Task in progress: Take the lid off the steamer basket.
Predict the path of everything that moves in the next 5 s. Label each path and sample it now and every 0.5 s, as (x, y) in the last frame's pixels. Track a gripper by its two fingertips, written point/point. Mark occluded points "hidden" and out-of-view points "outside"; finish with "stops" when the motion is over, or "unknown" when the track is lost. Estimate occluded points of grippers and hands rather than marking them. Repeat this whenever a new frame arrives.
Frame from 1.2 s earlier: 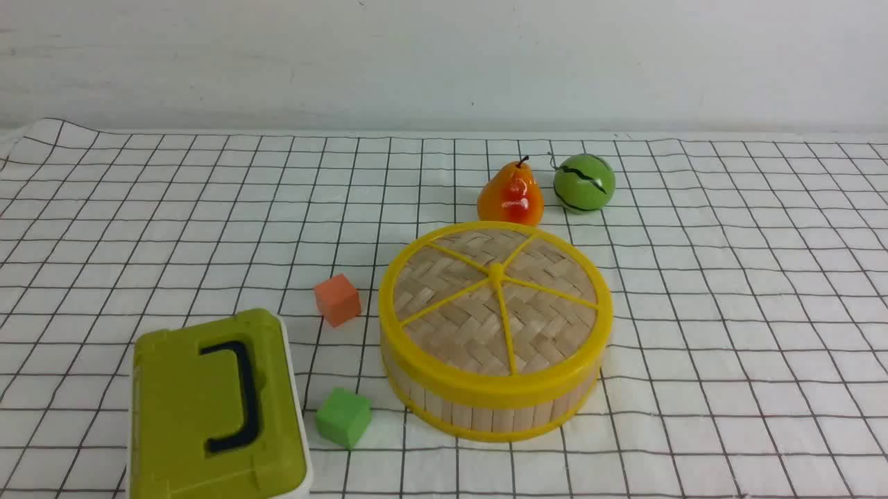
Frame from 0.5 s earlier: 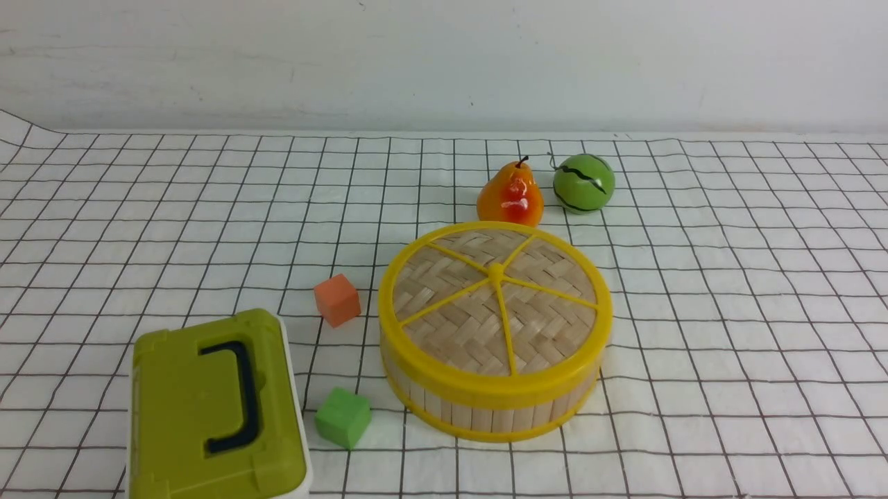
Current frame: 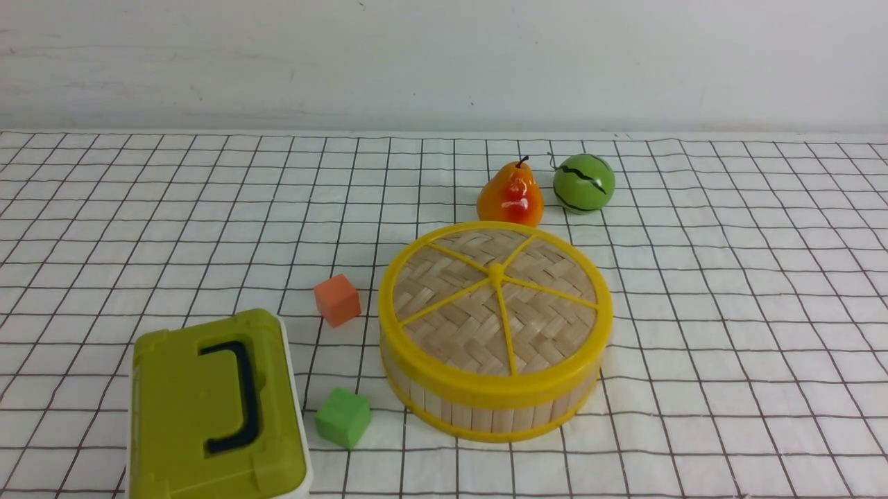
yellow-rimmed woven steamer lid: (495, 308) (495, 308) (495, 308) (495, 308) (495, 308) (495, 308) (494, 307) (496, 304) (643, 308) (785, 319) (764, 356)
robot's right gripper: outside outside outside outside (751, 238)/(751, 238) (503, 235)/(534, 220) (459, 276)/(493, 263) (467, 262)/(478, 258) (589, 146)/(602, 143) (768, 277)/(781, 277) (744, 307)/(760, 308)

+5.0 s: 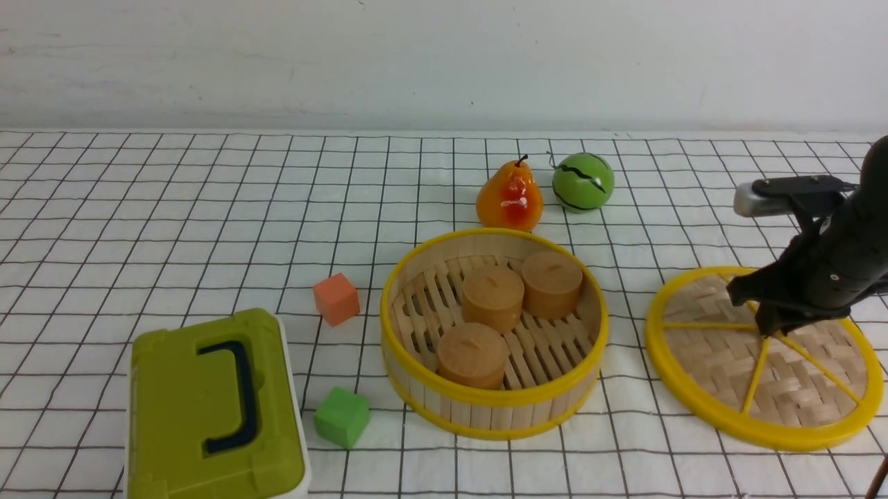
robot's right gripper: (744, 307)/(760, 308) (817, 189)/(841, 192) outside outside outside outside outside outside stops

